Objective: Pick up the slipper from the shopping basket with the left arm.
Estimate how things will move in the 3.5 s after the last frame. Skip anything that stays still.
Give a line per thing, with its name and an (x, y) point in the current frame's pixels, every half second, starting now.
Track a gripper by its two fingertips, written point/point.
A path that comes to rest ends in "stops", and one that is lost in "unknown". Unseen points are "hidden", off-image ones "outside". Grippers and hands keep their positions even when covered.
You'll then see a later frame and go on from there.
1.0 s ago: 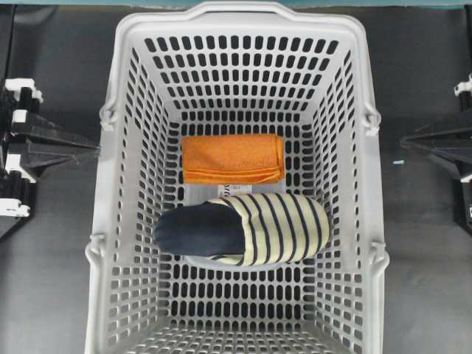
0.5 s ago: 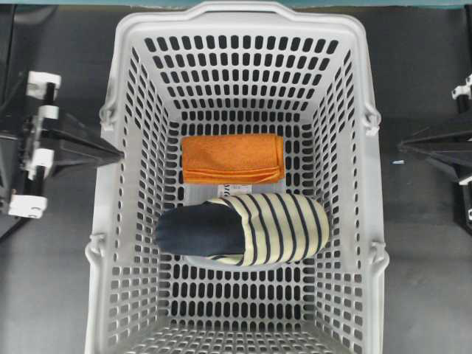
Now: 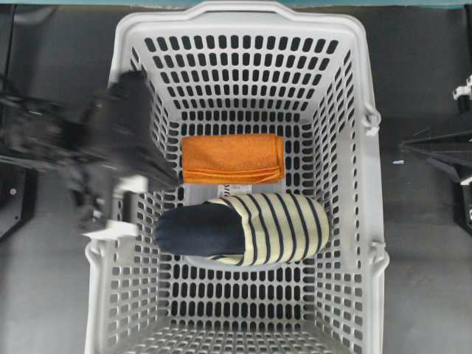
robot's left gripper: (186, 179)/(185, 185) (245, 194)/(244, 227) (277, 200)/(276, 258) (268, 209)/(266, 257) (266, 228)/(266, 235) (280, 214)/(279, 223) (272, 211)/(271, 220) (266, 212)/(266, 221)
robot's right gripper: (420, 156)/(419, 145) (424, 160)/(423, 148) (422, 162)/(421, 150) (421, 164)/(419, 153) (420, 165)/(419, 154) (420, 165)/(419, 154) (423, 165)/(421, 154) (426, 165)/(425, 154)

